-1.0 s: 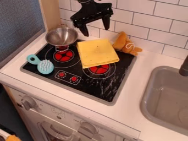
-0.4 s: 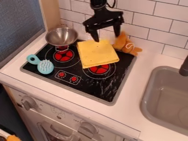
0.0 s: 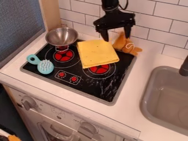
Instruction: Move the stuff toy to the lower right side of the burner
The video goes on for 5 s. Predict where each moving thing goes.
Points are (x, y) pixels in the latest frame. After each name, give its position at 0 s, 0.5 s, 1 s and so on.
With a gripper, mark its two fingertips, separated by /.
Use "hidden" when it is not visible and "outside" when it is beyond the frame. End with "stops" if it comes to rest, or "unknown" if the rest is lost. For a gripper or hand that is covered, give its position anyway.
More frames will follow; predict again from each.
orange plush toy: (126, 44) (126, 45) (130, 45) (132, 45) (132, 45) (131, 45) (130, 39) (124, 49) (114, 70) (110, 82) (109, 85)
black robot gripper: (107, 41)/(127, 38) (110, 47)/(130, 47) (116, 48)/(135, 49) (121, 48)/(137, 49) (122, 48)/(135, 49) (120, 48)/(132, 49) (118, 45)/(128, 45) (110, 56)/(120, 55) (99, 75)/(109, 76) (94, 87)/(106, 87) (91, 91)/(109, 91)

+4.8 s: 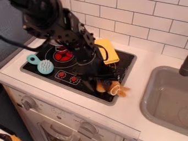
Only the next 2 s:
black robot gripper: (93, 91)/(107, 90) (90, 88)/(111, 90) (93, 76)/(115, 77) (94, 66)/(117, 67) (94, 58)/(117, 60)

